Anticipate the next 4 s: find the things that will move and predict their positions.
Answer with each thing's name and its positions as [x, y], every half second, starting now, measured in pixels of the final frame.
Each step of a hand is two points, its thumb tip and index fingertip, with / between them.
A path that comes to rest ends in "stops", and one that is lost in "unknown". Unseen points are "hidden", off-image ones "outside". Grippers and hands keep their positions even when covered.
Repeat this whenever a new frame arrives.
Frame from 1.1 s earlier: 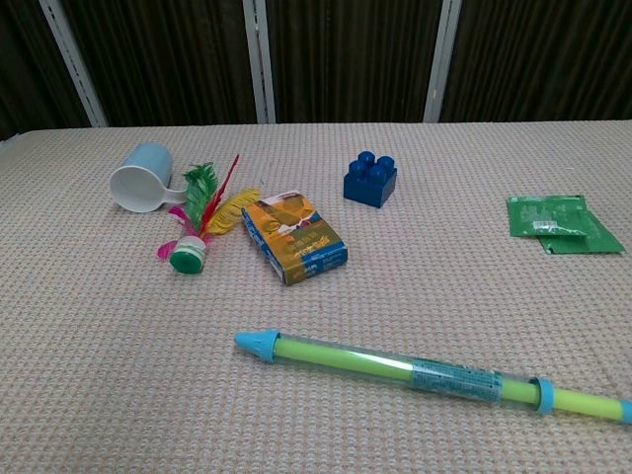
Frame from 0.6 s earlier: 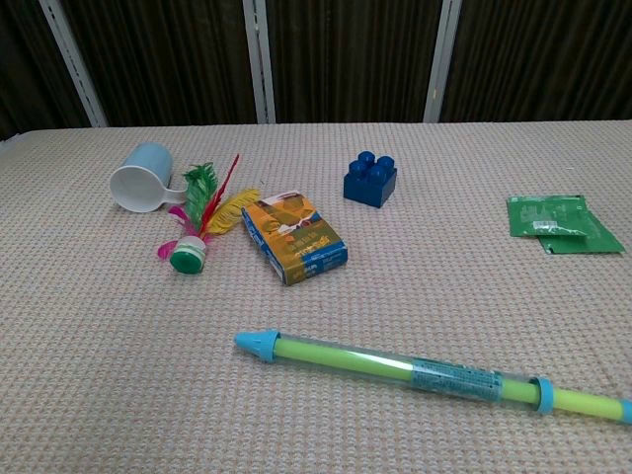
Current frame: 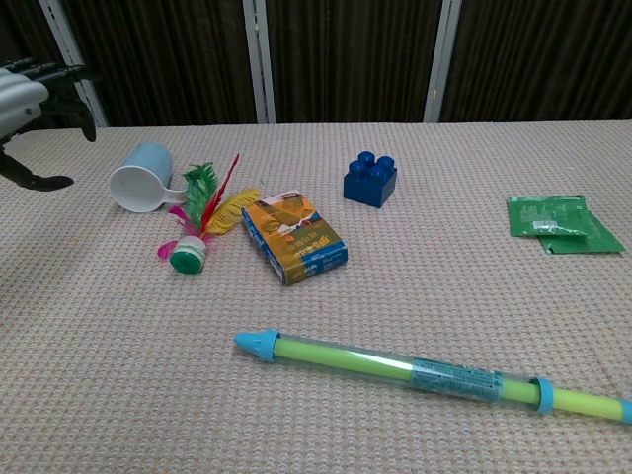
colorful feather shuttlecock: [200, 219] [200, 219] [200, 219] [199, 220] [200, 215] [200, 207] [208, 213] [188, 226] [184, 217]
left robot hand: [72, 182]/[92, 139] [138, 186]/[158, 153] [181, 200]/[202, 169] [183, 209]/[211, 181] [189, 203]/[215, 178] [192, 190]/[206, 168] [203, 189]/[218, 164] [158, 183]/[163, 148] [24, 188]/[65, 46]

